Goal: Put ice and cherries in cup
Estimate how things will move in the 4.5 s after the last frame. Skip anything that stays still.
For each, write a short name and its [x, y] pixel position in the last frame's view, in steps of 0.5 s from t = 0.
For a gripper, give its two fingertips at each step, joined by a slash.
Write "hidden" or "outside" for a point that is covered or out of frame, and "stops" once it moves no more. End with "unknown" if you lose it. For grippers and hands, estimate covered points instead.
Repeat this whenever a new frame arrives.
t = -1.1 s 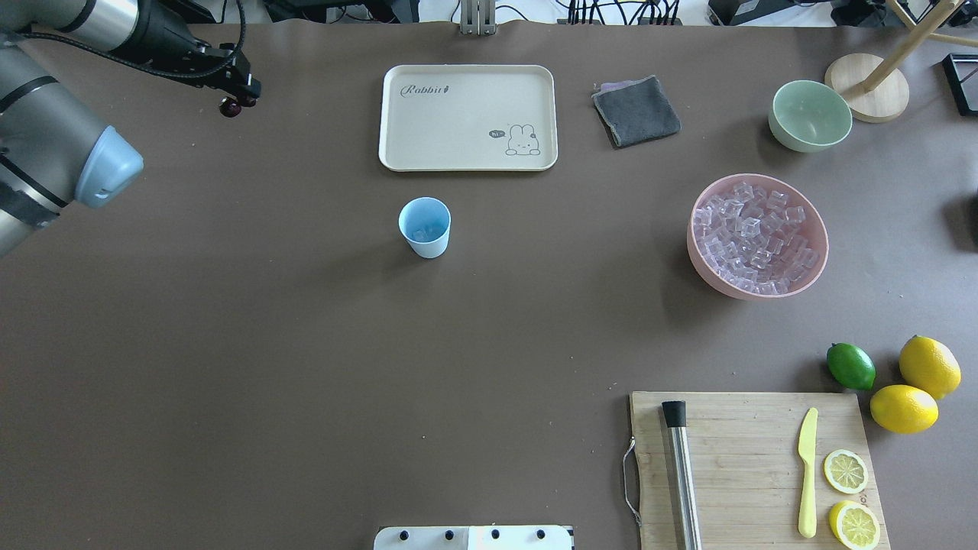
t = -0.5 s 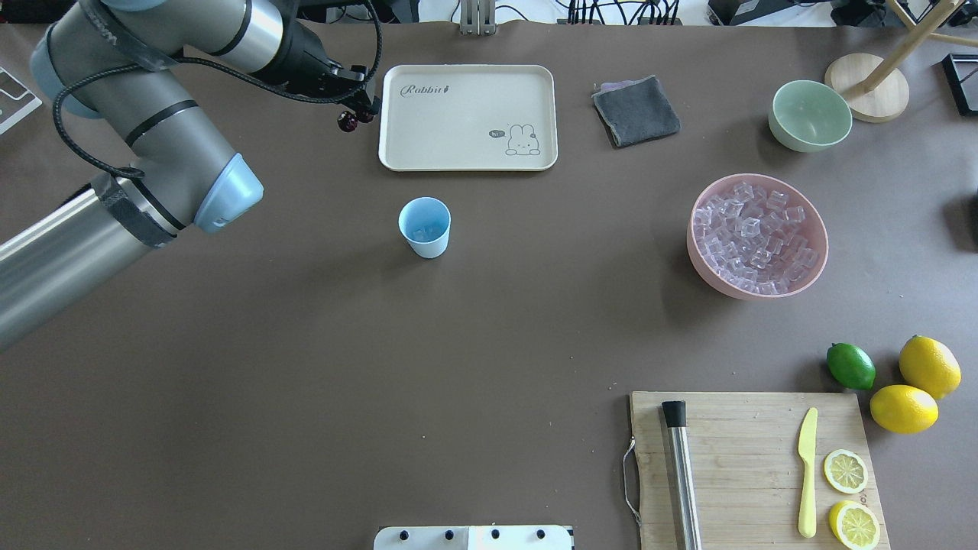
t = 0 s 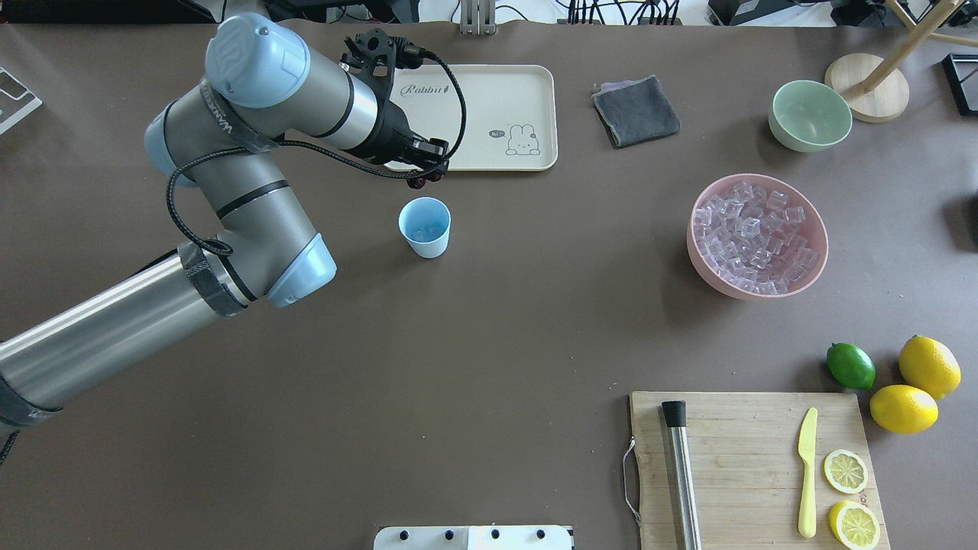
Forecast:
pair of dark red cherries: [422, 179] [433, 216] [421, 218] [425, 232] stops
robot's left gripper: [428, 164]/[441, 166] [440, 203]/[453, 207] [425, 203]/[438, 206] [393, 185]/[433, 197] [293, 122]/[340, 127] [152, 53]/[205, 57] [7, 21]/[67, 27] outside outside outside

